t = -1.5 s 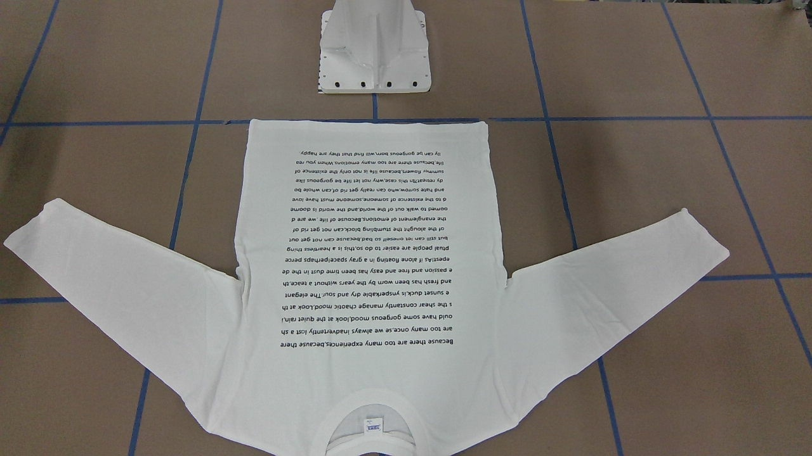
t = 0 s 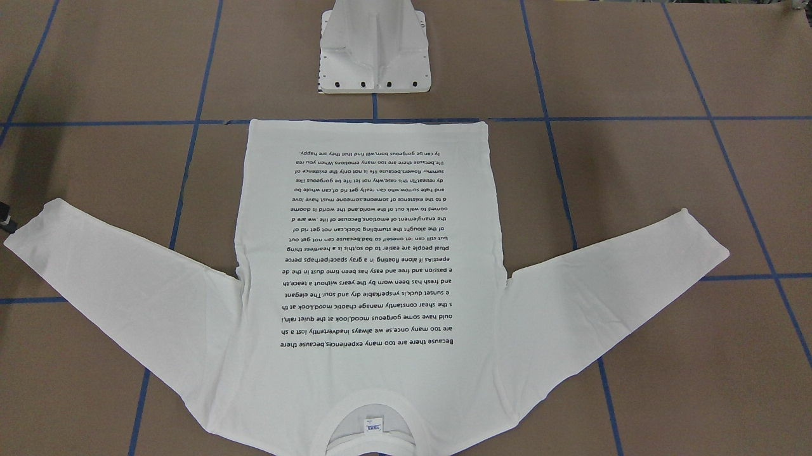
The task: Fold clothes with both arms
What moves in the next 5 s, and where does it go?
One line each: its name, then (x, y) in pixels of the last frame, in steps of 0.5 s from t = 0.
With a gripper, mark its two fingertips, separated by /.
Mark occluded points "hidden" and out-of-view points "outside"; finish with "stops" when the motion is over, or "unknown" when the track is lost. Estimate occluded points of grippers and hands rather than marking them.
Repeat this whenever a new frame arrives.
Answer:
white long-sleeved shirt with black text: (368, 296) (368, 296) (368, 296) (368, 296) (367, 296) (369, 297) (372, 297) (385, 298) (397, 299) (403, 298) (405, 298)
robot's right gripper: (22, 231)/outside (38, 232)/outside (36, 234)/(2, 239) (33, 235)/(12, 238) (20, 237)/(19, 237) (22, 236)/(21, 236) (69, 251)/(68, 251) (170, 261)/(169, 261) (330, 269)/(329, 269) (423, 265)/(422, 265) (429, 289)/(428, 290)

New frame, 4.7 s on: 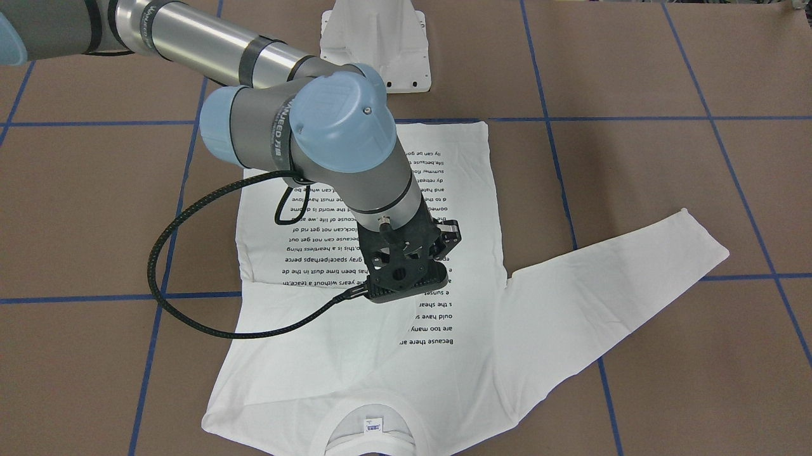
robot's left gripper: outside outside outside outside outside/(786, 223) (758, 224)/(721, 226) (728, 230)/(691, 235) (735, 235)/(697, 238) (733, 238)/(698, 240) stops
robot's right gripper: (426, 269)/(425, 269) (436, 301)/(435, 302) (485, 303)/(478, 305) (524, 291)/(472, 304) (470, 282)/(410, 285) (294, 274)/(230, 272) (128, 259)/(58, 266) (93, 249)/(23, 257) stops

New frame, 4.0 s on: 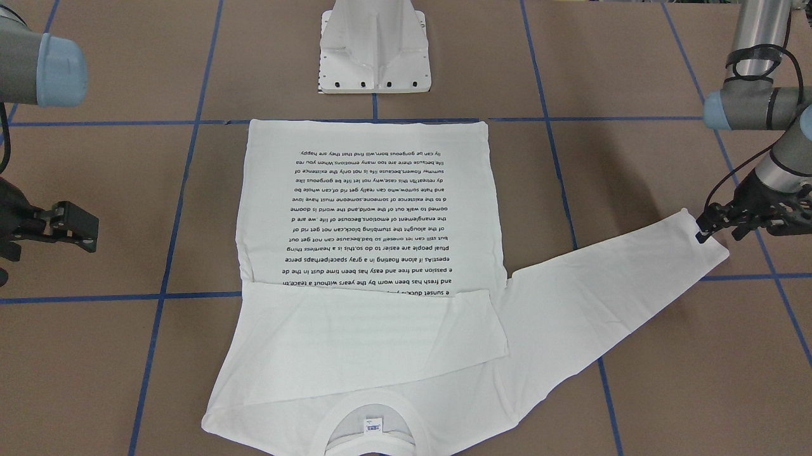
robot's left gripper: (733, 238)/(698, 240) (732, 239)/(698, 241) (729, 239)/(696, 241) (724, 240)/(697, 241) (712, 242)/(705, 242) (716, 241)/(702, 242) (731, 237)/(694, 239) (726, 236)/(688, 238) (722, 236)/(686, 238) (711, 239)/(689, 240) (695, 239)/(694, 240)

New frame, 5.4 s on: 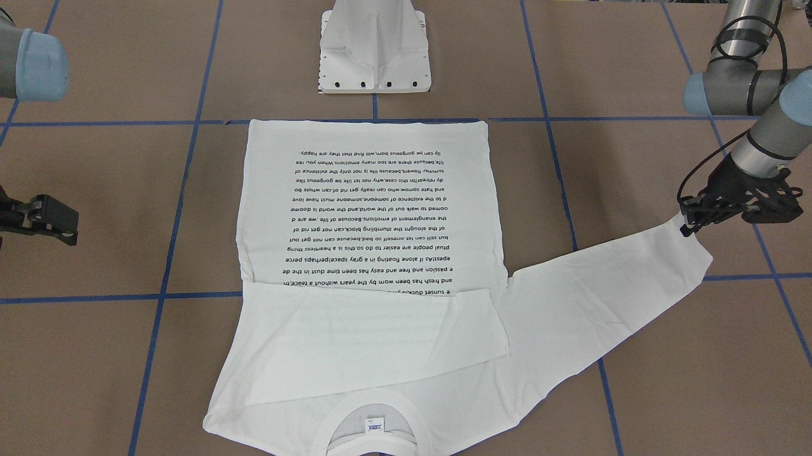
white long-sleeved shirt with black text: (403, 298) (400, 299) (389, 298) (378, 297) (373, 296) (368, 294) stops
robot's left gripper: (684, 235)/(683, 235) (625, 235)/(624, 235) (520, 234)/(519, 234) (412, 235)/(411, 235) (358, 233)/(356, 233) (314, 210)/(312, 210) (305, 240)/(304, 240) (289, 241)/(288, 241) (283, 229)/(282, 228) (283, 224)/(269, 222) (303, 225)/(259, 220)
robot's right gripper: (73, 239)/(3, 246) (56, 210)/outside (38, 189)/outside (28, 186)/outside (24, 185)/outside (21, 186)/outside (20, 187)/outside (20, 190)/outside (20, 191)/outside (26, 190)/outside (35, 187)/outside

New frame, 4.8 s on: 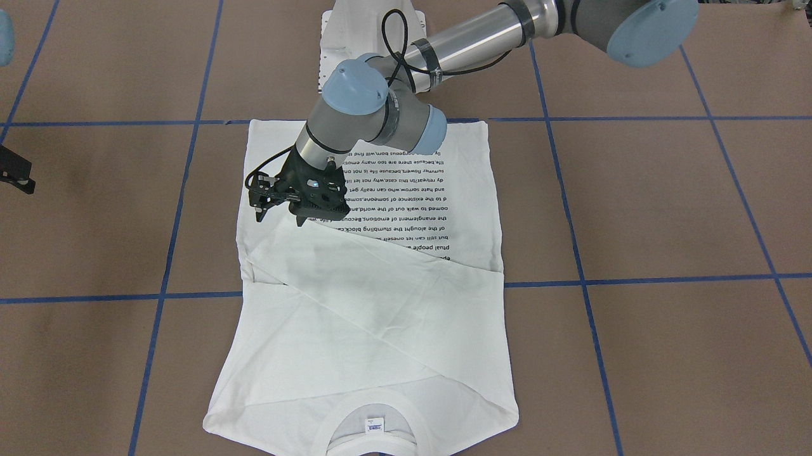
robot's left gripper: (296, 224)/(259, 219) (329, 226)/(283, 221) (414, 205)/(370, 196) (481, 165)/(436, 152) (494, 149)/(448, 135) (495, 149)/(449, 135) (496, 150)/(450, 136) (496, 150)/(450, 136) (496, 150)/(451, 136) (501, 152)/(456, 140) (527, 146)/(485, 142)
robot's right gripper: (31, 189)/outside (66, 181)/(10, 187) (155, 154)/(106, 157) (235, 132)/(191, 132) (268, 130)/(227, 129) (273, 132)/(234, 131) (273, 130)/(238, 129) (267, 130)/(247, 130) (259, 127)/(257, 127) (261, 123)/(260, 123) (266, 121)/(265, 121)

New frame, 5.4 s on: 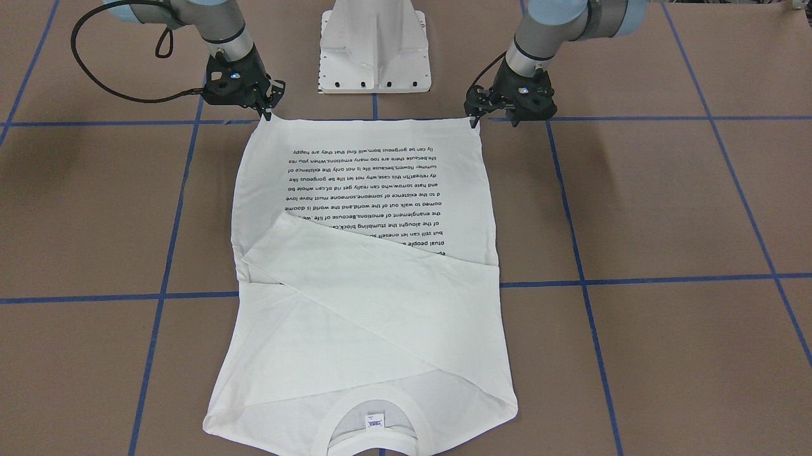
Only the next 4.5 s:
white long-sleeved shirt with black text: (364, 291) (364, 291) (364, 291) (364, 291) (364, 291) (364, 291) (364, 291) (366, 290) (368, 280) (370, 268)
robot's left gripper: (510, 126)/(473, 126) (492, 116)/(456, 118) (492, 120)/(456, 122) (494, 123)/(458, 126) (492, 125)/(460, 128) (488, 127)/(463, 129) (482, 127)/(466, 129) (471, 126)/(470, 126) (463, 110)/(462, 111) (466, 87)/(464, 87)
robot's right gripper: (268, 119)/(267, 119) (269, 119)/(268, 119) (272, 118)/(271, 118) (272, 119)/(271, 119) (271, 120)/(270, 120) (271, 120)/(269, 120) (270, 121)/(269, 121) (270, 121)/(268, 121) (270, 120)/(268, 121) (267, 94)/(266, 94)

